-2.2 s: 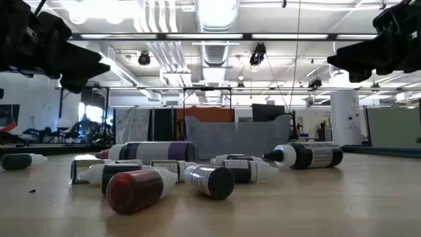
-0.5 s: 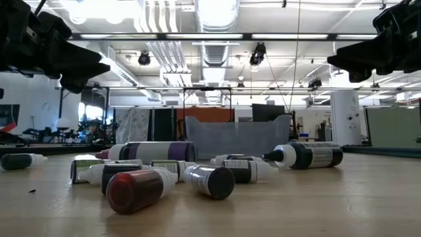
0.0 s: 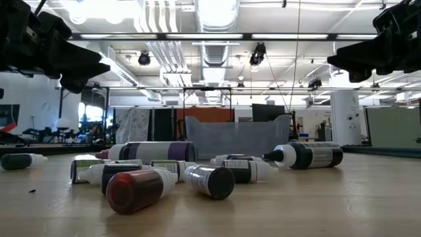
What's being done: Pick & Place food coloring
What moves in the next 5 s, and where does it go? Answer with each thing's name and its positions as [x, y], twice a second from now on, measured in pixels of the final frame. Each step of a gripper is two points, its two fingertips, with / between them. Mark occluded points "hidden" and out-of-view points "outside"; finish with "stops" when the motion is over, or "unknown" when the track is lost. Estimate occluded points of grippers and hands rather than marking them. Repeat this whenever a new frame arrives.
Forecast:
robot's left gripper: [108, 78]/[103, 72] [108, 78]/[103, 72] [108, 78]/[103, 72] [108, 78]/[103, 72] [108, 78]/[103, 72] [108, 78]/[103, 72] [109, 77]/[103, 71] [109, 76]/[104, 70] [111, 42]/[106, 27] [110, 34]/[105, 19] [112, 39]/[109, 25]
robot's right gripper: [336, 54]/[328, 61] [336, 54]/[328, 61] [336, 54]/[328, 61] [336, 54]/[328, 61] [336, 54]/[328, 61] [336, 54]/[328, 61] [335, 52]/[328, 60] [330, 38]/[324, 51] [321, 33]/[318, 47] [316, 34]/[313, 51] [315, 38]/[313, 54]

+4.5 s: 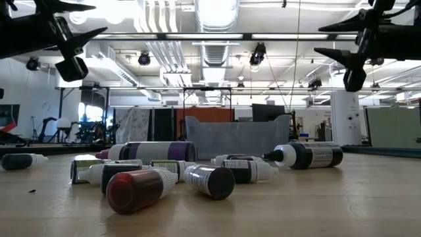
robot's left gripper: [110, 34]/[105, 19] [112, 39]/[109, 25] [119, 34]/[118, 19] [120, 87]/[126, 77] [121, 113]/[129, 107] [120, 146]/[130, 144] [126, 143]/[136, 141] [127, 161]/[139, 160] [137, 159]/[148, 157] [136, 160]/[144, 159] [135, 159]/[141, 159]
robot's right gripper: [316, 34]/[313, 51] [315, 38]/[313, 54] [313, 44]/[312, 60] [307, 68]/[310, 83] [317, 93]/[326, 105] [328, 104]/[337, 114] [330, 109]/[339, 119] [334, 117]/[344, 127] stops

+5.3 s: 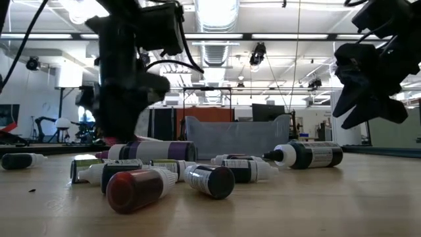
large pink food coloring bottle: [133, 144] [75, 96] [22, 94] [3, 107] hidden hidden hidden hidden hidden hidden hidden
robot's left gripper: [117, 148]/[122, 148] [42, 62]/[42, 58] outside outside outside outside outside outside outside outside outside
robot's right gripper: [335, 120]/[343, 129] [345, 151]/[356, 160] [309, 131]/[318, 145] [293, 115]/[299, 129] [290, 110]/[294, 124] stops

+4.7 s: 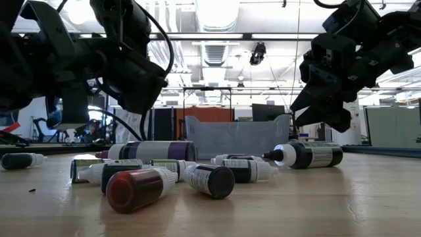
large pink food coloring bottle: hidden hidden hidden [4, 151] [14, 139] [4, 145] hidden hidden hidden hidden hidden
robot's left gripper: outside outside outside outside outside outside outside outside outside [111, 98]/[130, 99] [197, 45]/[219, 41]

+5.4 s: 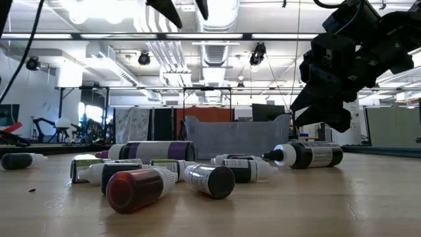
large dark green food coloring bottle: [306, 155] [306, 155] [306, 155] [306, 155] [306, 155] [306, 155] [306, 155] [306, 155] [306, 155] [308, 155] [303, 144]
robot's left gripper: [182, 23]/[204, 16] [141, 32]/[159, 16] [139, 33]/[148, 5] outside outside outside outside outside stops
robot's right gripper: [291, 112]/[294, 124] [291, 112]/[294, 124] [289, 113]/[292, 124] [266, 71]/[271, 89] [249, 24]/[250, 43] [301, 90]/[288, 95] [304, 131]/[284, 129] [286, 147]/[261, 137] [302, 168]/[278, 157] [301, 172]/[279, 164] [301, 173]/[283, 167]

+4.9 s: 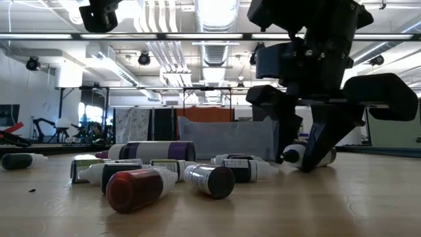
large dark green food coloring bottle: [309, 155] [276, 98] [250, 55] [252, 73] [254, 92] [243, 118] [226, 143] [223, 147] stops
robot's left gripper: outside outside outside outside outside outside outside outside outside outside [138, 6]/outside
robot's right gripper: [303, 174]/[280, 166] [281, 145]/[272, 143] [219, 21]/[224, 27] [246, 65]/[251, 70] [248, 79]/[254, 84] [238, 91]/[246, 96] [231, 89]/[237, 95] [224, 126]/[235, 127] [219, 113]/[226, 114] [219, 140]/[224, 137] [233, 160]/[233, 160]

